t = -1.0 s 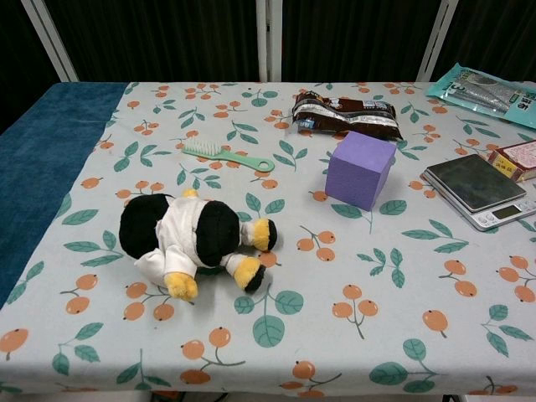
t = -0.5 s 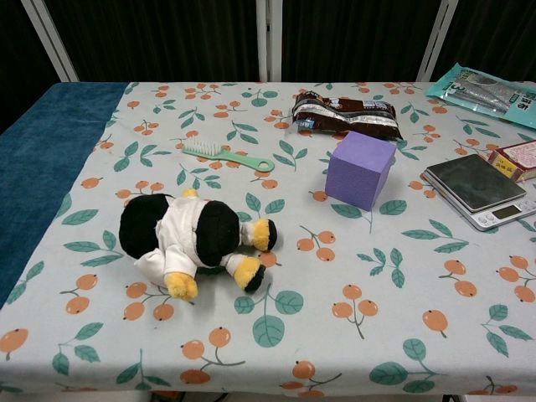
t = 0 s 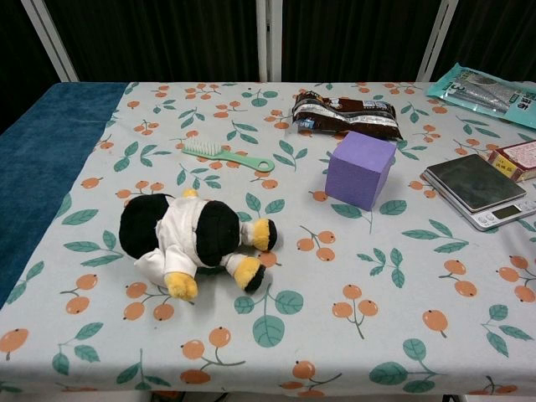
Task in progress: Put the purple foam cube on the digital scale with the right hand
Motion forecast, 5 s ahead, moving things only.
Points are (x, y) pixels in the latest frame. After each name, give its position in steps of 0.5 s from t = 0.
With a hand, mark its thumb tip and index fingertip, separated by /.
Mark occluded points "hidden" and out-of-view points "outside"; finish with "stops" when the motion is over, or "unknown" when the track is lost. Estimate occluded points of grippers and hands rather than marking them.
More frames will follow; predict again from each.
purple foam cube: (360, 170) (360, 170) (360, 170) (360, 170) (360, 170) (360, 170) (359, 169) (367, 158) (432, 126) (511, 150) (502, 160)
robot hand: outside (534, 224)/(525, 203) (533, 231)/(495, 215) (527, 232)/(480, 221) (519, 217)/(468, 193) (485, 187)/(429, 132) (398, 188)/(342, 123) (378, 184)/(332, 134) (440, 156)/(401, 105) (523, 178)/(483, 132) (513, 187)/(471, 136)

